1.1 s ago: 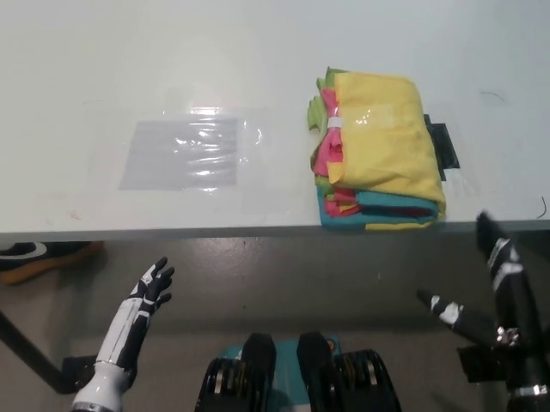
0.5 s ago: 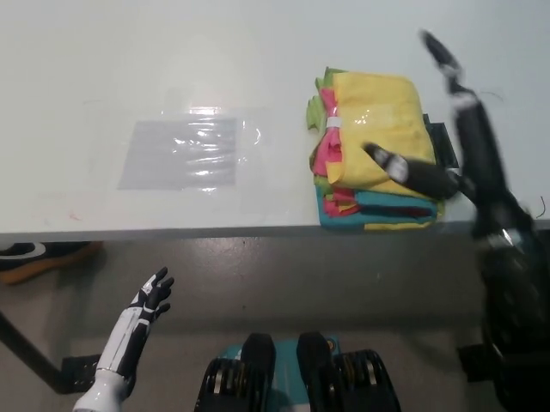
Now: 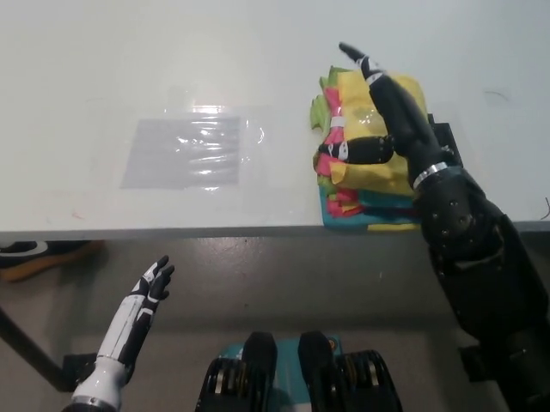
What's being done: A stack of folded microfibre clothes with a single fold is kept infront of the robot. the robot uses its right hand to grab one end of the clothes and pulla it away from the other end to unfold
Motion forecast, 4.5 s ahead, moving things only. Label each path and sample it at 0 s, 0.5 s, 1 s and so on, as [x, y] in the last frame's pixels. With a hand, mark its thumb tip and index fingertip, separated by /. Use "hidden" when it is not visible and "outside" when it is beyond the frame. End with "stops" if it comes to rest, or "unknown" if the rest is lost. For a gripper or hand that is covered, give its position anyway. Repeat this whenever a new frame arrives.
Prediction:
stack of colourful microfibre cloths: [378, 151] [378, 151] [379, 150] [381, 149] [403, 146] [458, 139] [457, 152] [439, 164] [441, 167] [444, 170]
left robot hand: [173, 267]/[167, 257] [171, 261]/[167, 251] [174, 261]/[171, 246] [179, 267]/[174, 243] [190, 274]/[177, 244] [193, 279]/[177, 246] [193, 285]/[176, 251] [191, 292]/[176, 257] [188, 299]/[178, 261] [187, 306]/[177, 268]
right robot hand: [320, 148]/[340, 45] [327, 185]/[344, 95] [339, 173]/[350, 116] [360, 142]/[366, 116] [409, 135]/[430, 109] [495, 142]/[523, 119] [514, 140]/[548, 141] [518, 138]/[548, 147] [540, 141]/[548, 146] outside

